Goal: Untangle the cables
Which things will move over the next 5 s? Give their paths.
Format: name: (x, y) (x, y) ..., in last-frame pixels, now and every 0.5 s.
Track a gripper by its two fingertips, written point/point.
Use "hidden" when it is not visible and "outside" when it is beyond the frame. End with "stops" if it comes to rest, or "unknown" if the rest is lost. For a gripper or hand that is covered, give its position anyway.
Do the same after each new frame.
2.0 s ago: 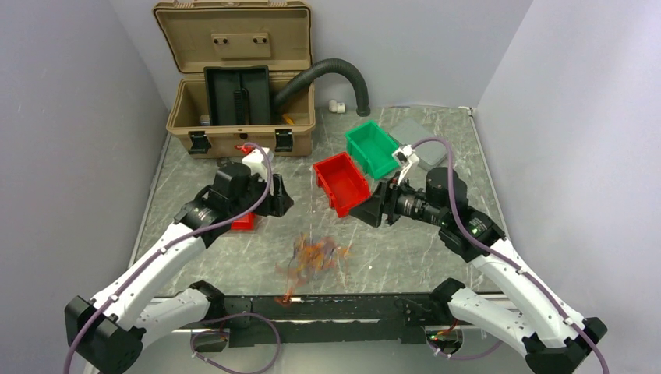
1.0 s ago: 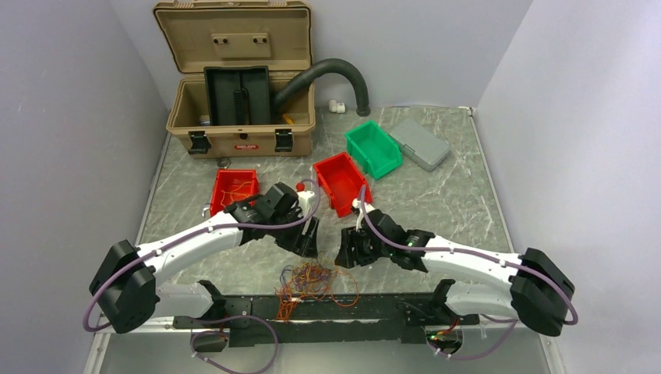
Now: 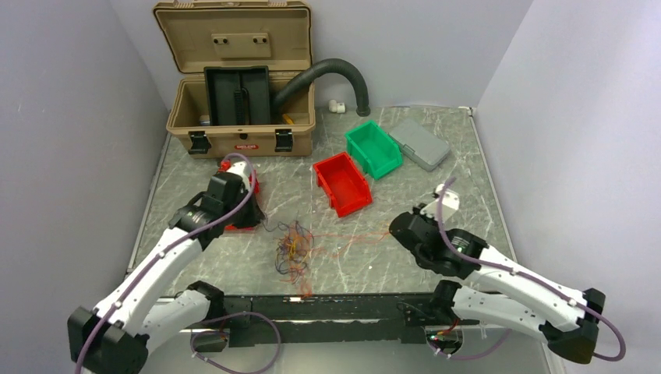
yellow cable: (322, 242) (341, 244) (320, 251) (322, 247) (328, 242) (344, 234) (366, 228) (389, 223) (449, 199) (475, 183) (538, 168)
orange cable: (312, 257) (330, 257) (333, 258) (337, 252) (338, 247) (339, 245) (344, 241) (348, 237) stops
orange cable: (301, 269) (315, 260) stops
dark purple cable: (288, 246) (293, 245) (297, 246) (299, 251) (299, 254) stops
robot's left gripper: (264, 217)/(264, 217) (256, 208)/(256, 208) (268, 211)/(281, 213) (290, 211)/(313, 220) (316, 229)/(337, 243) (340, 245)/(357, 261) (328, 253)/(328, 253) (320, 246)/(320, 246) stops
robot's right gripper: (408, 221)/(408, 221) (424, 216)/(434, 220) (361, 239)/(386, 235) (370, 224)/(399, 230) (380, 229)/(383, 230) (391, 222)/(391, 223) (433, 213)/(434, 213) (485, 200)/(486, 200) (508, 185)/(508, 186) (532, 167)/(532, 167) (580, 167)/(580, 167)

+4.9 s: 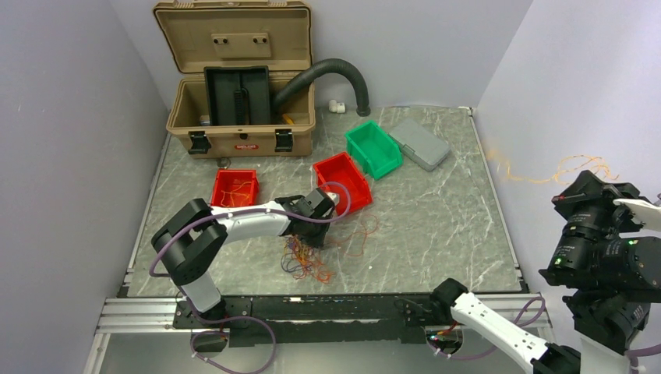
yellow cable: (553, 168) (425, 168) (348, 179) (275, 178) (241, 179) (236, 196) (236, 200) (236, 196) stops
robot's left gripper: (322, 247)/(322, 247) (314, 227)/(331, 233) (245, 194)/(274, 191) (190, 205)/(223, 194) (171, 206)/(205, 192) (183, 210)/(216, 198) (194, 215)/(226, 204) (219, 209)/(248, 202) (261, 217)/(289, 217) (273, 222)/(301, 223) (278, 231)/(305, 232)
robot's right gripper: (585, 168)/(586, 169) (437, 157)/(437, 157) (357, 156)/(357, 156) (291, 155)/(291, 155) (245, 146)/(245, 146) (237, 171)/(238, 171) (231, 193)/(246, 182) (265, 181)/(289, 167) (322, 198)/(349, 190) (344, 209)/(371, 207) (346, 227)/(372, 231)

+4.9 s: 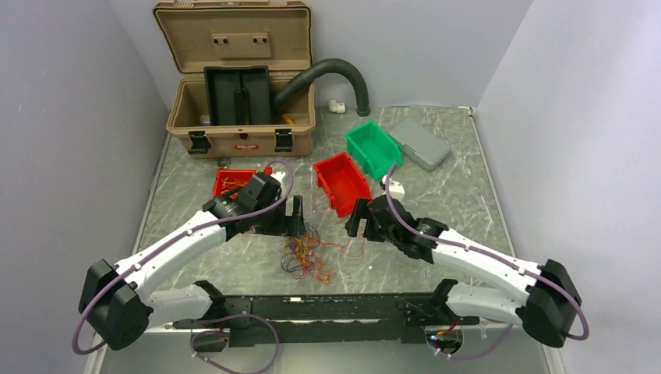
tangled multicoloured cable bundle: (304, 252) (304, 253) (304, 254) (304, 255) (304, 256) (304, 256) (305, 251) (300, 247) (299, 247) (290, 239) (278, 236)
orange cable: (346, 241) (344, 245) (344, 246) (344, 245) (344, 245) (344, 247) (344, 246) (342, 245) (339, 246) (356, 225) (406, 224)
orange cable: (314, 263) (314, 263) (314, 263) (314, 263) (314, 263) (314, 263) (314, 262) (310, 259) (310, 258) (304, 250) (295, 239)
dark purple cable: (299, 249) (299, 250) (299, 252) (299, 253) (299, 254) (299, 254) (300, 248) (296, 243) (295, 243) (284, 236) (273, 236)
robot's left gripper: (278, 230)/(305, 232) (279, 234)/(307, 236) (284, 235)/(311, 236) (287, 235)/(314, 236) (289, 238)/(316, 240) (296, 239)/(309, 240) (298, 236)/(298, 236) (290, 226)/(290, 226) (289, 227)/(289, 227) (271, 220)/(271, 219) (264, 220)/(264, 220)
robot's right gripper: (347, 225)/(373, 228) (340, 242)/(367, 246) (344, 244)/(360, 246) (363, 235)/(364, 235) (348, 233)/(377, 240) (332, 242)/(354, 248) (351, 241)/(351, 241) (350, 230)/(373, 229) (328, 251)/(336, 245) (394, 210)/(394, 210) (427, 209)/(428, 209)

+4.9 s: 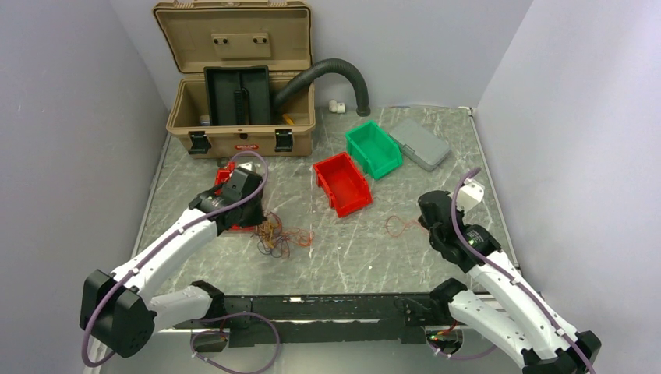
tangled multicoloured cable bundle: (277, 236) (284, 238) (287, 241) (291, 239) stops
orange cable: (407, 224) (401, 223) (403, 225) (404, 225) (410, 221) (364, 176) (332, 161) (347, 182) stops
dark purple cable: (273, 236) (279, 236) (283, 238) (287, 237) stops
robot's left gripper: (261, 219)/(261, 219) (283, 221)/(283, 221) (290, 226)/(290, 227) (292, 224)/(292, 224) (292, 219)/(292, 219) stops
robot's right gripper: (431, 210)/(431, 210) (399, 204)/(428, 217) (386, 220)/(415, 223) (383, 216)/(397, 217) (393, 209)/(393, 209) (362, 150)/(362, 150) (325, 149)/(325, 149) (343, 168)/(343, 168) (351, 185)/(351, 185) (347, 186)/(347, 186) (330, 180)/(340, 177)

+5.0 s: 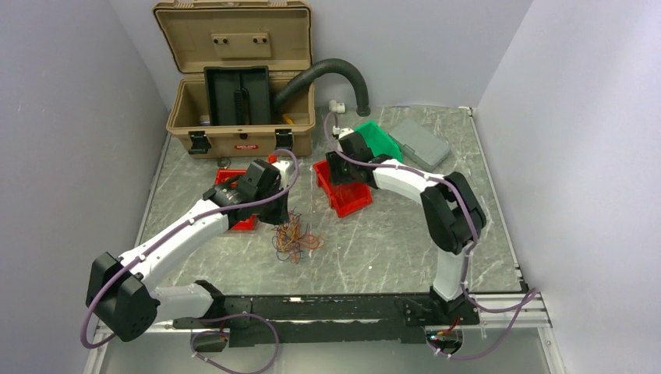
tangled multicoloured cable bundle: (294, 238) (293, 238) (292, 238) (284, 233) (272, 230) (265, 233) (273, 235) (279, 237) stops
orange cable: (305, 242) (305, 242) (304, 242) (312, 233) (364, 216) (441, 195) (404, 190) (369, 147) (353, 158) (346, 176) (343, 186)
dark purple cable: (291, 237) (290, 237) (290, 237) (284, 231) (276, 230) (269, 232) (276, 233) (281, 235) stops
robot's left gripper: (288, 219)/(288, 220) (288, 220)/(288, 220) (288, 221)/(288, 221) (275, 218)/(275, 218) (249, 208)/(249, 208) (254, 213)/(254, 213) (271, 215)/(271, 215) (275, 216)/(276, 216) stops
robot's right gripper: (330, 180)/(344, 176) (325, 202)/(348, 194) (313, 233)/(328, 227) (330, 221)/(331, 221) (424, 199)/(425, 199) (476, 177)/(476, 177) (436, 136)/(436, 136) (393, 114)/(393, 114) (369, 117)/(370, 117) (356, 138)/(356, 138) (353, 167)/(353, 167)

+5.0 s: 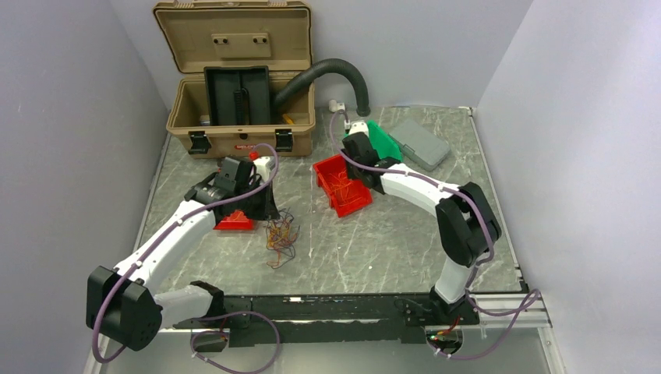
tangled multicoloured cable bundle: (281, 237) (282, 238) (288, 242) (302, 246) (310, 248) (311, 249) (312, 249) (312, 249) (308, 246) (284, 224) (288, 232)
dark purple cable: (284, 236) (285, 237) (290, 240) (305, 245) (313, 247) (314, 247) (317, 246) (318, 246) (324, 242) (353, 216) (380, 209)
robot's left gripper: (279, 216)/(279, 216) (282, 217)/(282, 217) (289, 222)/(289, 222) (306, 224)/(306, 224) (293, 216)/(313, 223) (289, 224)/(306, 228) (295, 225)/(310, 226) (304, 221)/(319, 221) (305, 228)/(305, 228) (260, 206)/(260, 206) (249, 211)/(249, 211)
robot's right gripper: (352, 168)/(353, 168) (345, 183)/(345, 183) (334, 168)/(356, 162) (336, 229)/(352, 218) (323, 239)/(338, 227) (320, 232)/(322, 231) (329, 231)/(329, 231) (330, 234)/(330, 234) (340, 226)/(341, 226) (421, 204)/(421, 205) (496, 187)/(496, 188)

